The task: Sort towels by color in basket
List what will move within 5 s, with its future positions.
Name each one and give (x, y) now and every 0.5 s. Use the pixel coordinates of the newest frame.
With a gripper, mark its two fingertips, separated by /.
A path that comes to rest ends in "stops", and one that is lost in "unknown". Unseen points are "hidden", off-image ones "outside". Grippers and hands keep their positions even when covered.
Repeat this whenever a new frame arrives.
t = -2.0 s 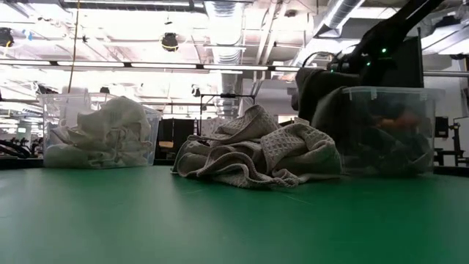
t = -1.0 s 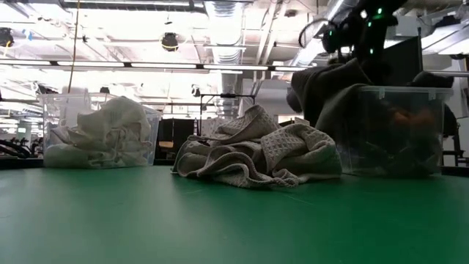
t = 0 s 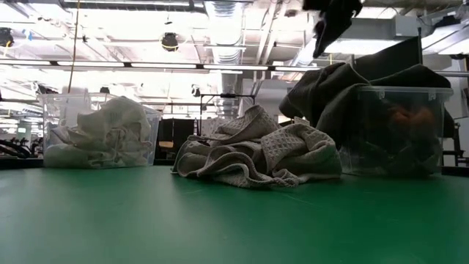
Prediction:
dark gray towel: (361, 98) (365, 101) (343, 80) (333, 73) (341, 86) (350, 99) (354, 108) (353, 114) stops
robot's right gripper: (318, 52)/(314, 57) (326, 106)/(317, 106) (312, 78)/(312, 78) outside (356, 10)/(356, 10) (352, 41)/(352, 41) (357, 117)/(357, 117) (363, 149)/(362, 149) (359, 101)/(356, 103) (318, 83)/(314, 85) (335, 123)/(322, 124)

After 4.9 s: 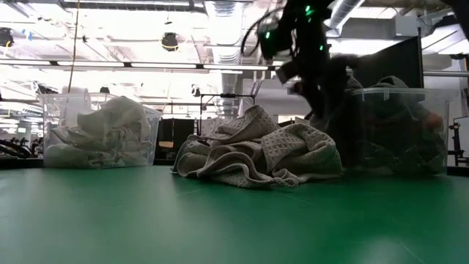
dark gray towel: (352, 117) (352, 117) (352, 117) (352, 117) (352, 117) (353, 117) (346, 97) (357, 93) (374, 95) (375, 110) (373, 109)
robot's right gripper: (335, 114)/(322, 117) (325, 126)/(325, 126) (306, 54)/(305, 55) (326, 60)/(307, 66) (336, 109)/(316, 107) (330, 135)/(318, 130) (319, 94)/(318, 94) (375, 59)/(375, 59) (394, 98)/(394, 98) (376, 139)/(376, 139) (372, 141)/(371, 140)

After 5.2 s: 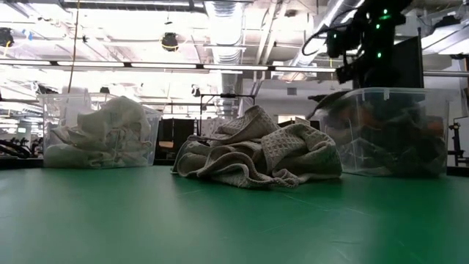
dark gray towel: (372, 109) (372, 108) (376, 109) (385, 110) (387, 111) (388, 111) stops
clear bin of dark towels: (388, 132) (388, 132) (388, 132) (395, 132) (396, 132) (397, 132) (399, 132) stops
robot's right gripper: (374, 122)/(373, 122) (366, 75)/(364, 78) (349, 124)/(343, 123) (358, 128)/(353, 127) (334, 87)/(332, 86) (355, 138)/(353, 135) (352, 134)/(350, 132) (351, 105)/(350, 103) (388, 119)/(387, 120) (391, 126)/(392, 127) (362, 115)/(368, 117)

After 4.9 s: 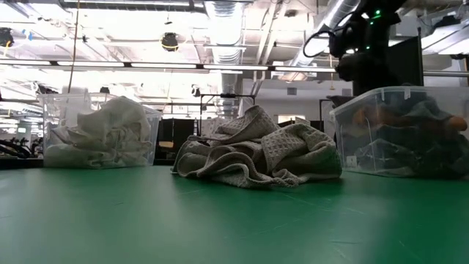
robot's right gripper: (368, 108)/(374, 110) (359, 155)/(363, 157) (348, 114)/(351, 115) (339, 90)/(341, 91) (325, 90)/(328, 93) (318, 88)/(323, 91) (344, 107)/(347, 107) (355, 119)/(358, 119) (360, 149)/(362, 148) (356, 114)/(358, 114) (327, 76)/(328, 79)

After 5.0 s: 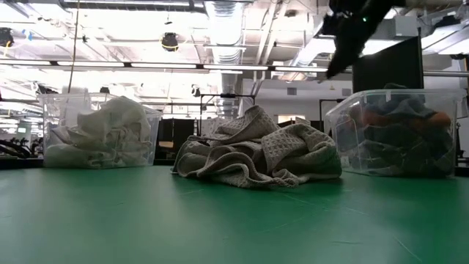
beige towel: (253, 138) (253, 138) (253, 138) (253, 145) (253, 152) (238, 88) (202, 37) (129, 47) (111, 81) (131, 93) (127, 98)
robot's left gripper: outside outside (201, 18)/(212, 6) (245, 85)/(257, 73) (240, 149)/(249, 144) (233, 79)/(233, 79) outside (130, 3)/(130, 3) (121, 63)/(121, 63) (156, 71)/(156, 71) (124, 84)/(124, 84)
robot's right gripper: (327, 76)/(328, 79) (291, 74)/(288, 80) (283, 49)/(283, 53) (299, 22)/(302, 28) (302, 22)/(305, 29) (302, 22)/(304, 28) (302, 20)/(304, 27) (302, 20)/(304, 27) (302, 20)/(304, 27) (302, 16)/(303, 24) (301, 14)/(302, 22)

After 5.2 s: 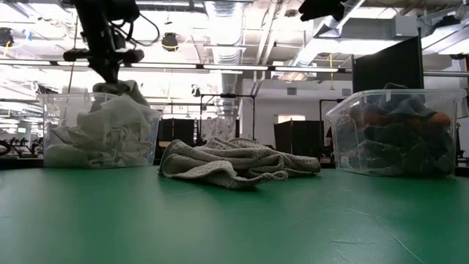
beige towel: (119, 101) (105, 113) (102, 115) (108, 118) (111, 121) (112, 124) stops
robot's left gripper: (116, 87)/(116, 87) (94, 105)/(94, 105) (92, 112)/(92, 112) (109, 112)/(108, 113) (115, 132)/(112, 133) (124, 126)/(124, 127) (121, 144)/(122, 144) (120, 146)/(123, 146) (121, 134)/(127, 133) (118, 115)/(128, 113) (118, 102)/(131, 98)

